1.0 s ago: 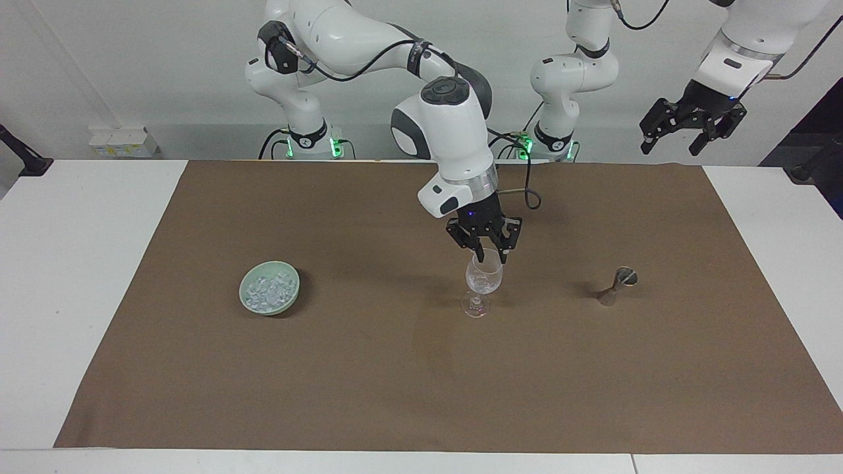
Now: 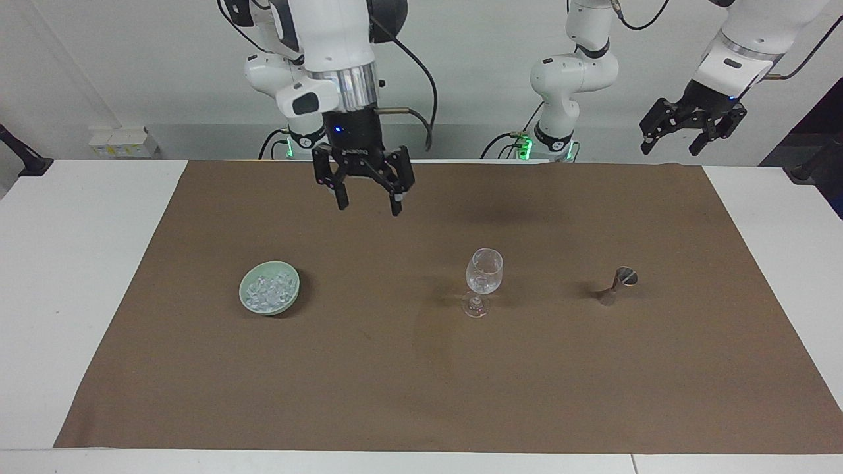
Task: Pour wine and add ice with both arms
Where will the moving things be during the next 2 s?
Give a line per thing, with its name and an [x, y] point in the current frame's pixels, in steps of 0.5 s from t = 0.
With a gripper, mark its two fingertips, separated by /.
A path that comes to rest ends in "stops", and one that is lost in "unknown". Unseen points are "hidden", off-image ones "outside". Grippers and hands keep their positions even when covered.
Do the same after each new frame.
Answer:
robot's right gripper: [347, 207]/[396, 213] [256, 136]/[309, 141] [219, 142]/[270, 146] [226, 142]/[276, 142] [234, 146]/[283, 145]

